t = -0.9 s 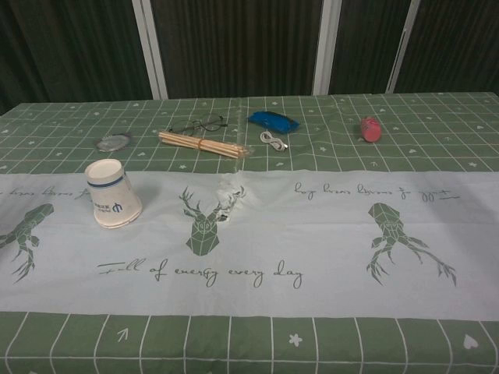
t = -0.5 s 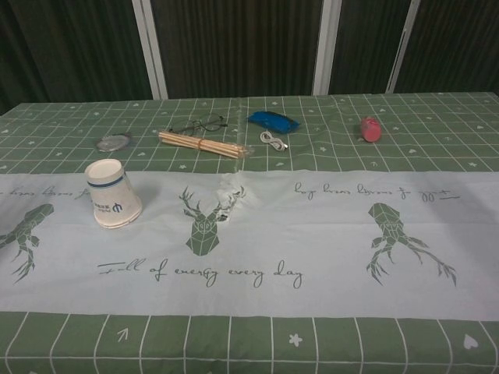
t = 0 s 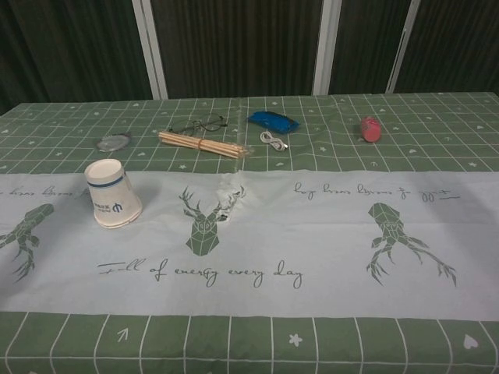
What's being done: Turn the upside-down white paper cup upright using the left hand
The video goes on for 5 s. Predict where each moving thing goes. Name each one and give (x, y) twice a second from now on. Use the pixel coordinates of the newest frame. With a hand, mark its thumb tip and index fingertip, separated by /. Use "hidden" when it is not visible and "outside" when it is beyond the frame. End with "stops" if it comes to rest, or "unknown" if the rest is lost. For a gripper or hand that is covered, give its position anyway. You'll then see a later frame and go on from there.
white paper cup: (114, 195) (114, 195) (114, 195) (111, 192) (111, 189) (113, 183) (133, 174) (131, 188) (121, 203) (125, 195) (128, 189)
left robot hand: outside (89, 180)/(124, 100) (119, 201)/(157, 132) (109, 203)/(150, 138) (107, 204)/(141, 157) (111, 194)/(127, 164) (130, 180)/(139, 151) (126, 191)/(133, 163) (109, 213)/(123, 175) (88, 222)/(114, 161) (80, 222)/(120, 149)

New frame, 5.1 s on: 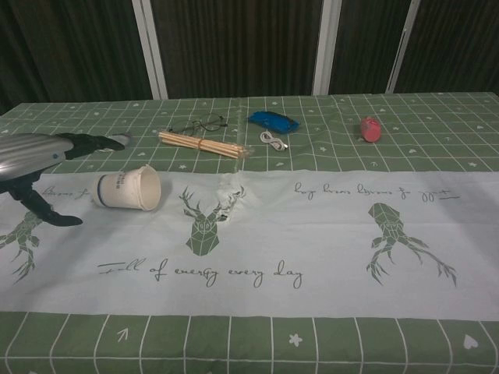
white paper cup: (128, 189) (127, 191) (126, 191) (126, 191) (128, 186) (131, 176) (141, 162) (145, 166) (131, 183) (122, 191) (115, 194)
left robot hand: (81, 222)/(123, 148) (116, 214)/(152, 149) (135, 211)/(165, 150) (136, 211)/(165, 152) (136, 205)/(158, 161) (139, 192)/(154, 159) (148, 172)/(158, 141) (149, 168)/(152, 138) (136, 187)/(138, 150) (131, 200)/(132, 148) (108, 195)/(113, 128)

